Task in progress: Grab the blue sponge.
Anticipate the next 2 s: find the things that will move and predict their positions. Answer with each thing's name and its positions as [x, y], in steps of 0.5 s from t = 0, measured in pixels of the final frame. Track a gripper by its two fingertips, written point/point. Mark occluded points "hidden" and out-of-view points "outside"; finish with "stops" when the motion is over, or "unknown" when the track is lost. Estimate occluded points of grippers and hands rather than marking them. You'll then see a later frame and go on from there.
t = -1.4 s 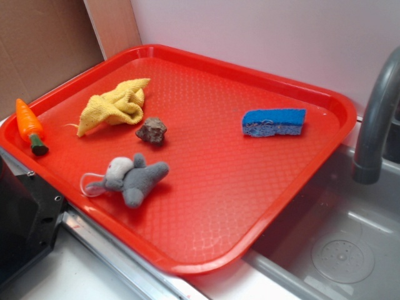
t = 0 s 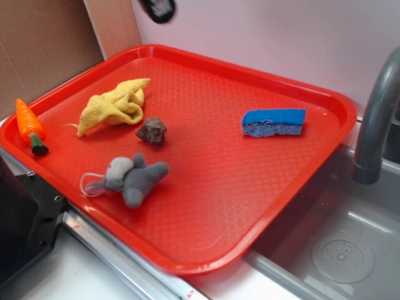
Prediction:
blue sponge: [273, 122] [273, 122] [273, 122] [265, 120] [252, 116]
robot's right gripper: [154, 1]/[174, 18] [224, 37]/[237, 61] [269, 84]/[274, 112] [286, 119]/[288, 149] [277, 122]/[282, 143]

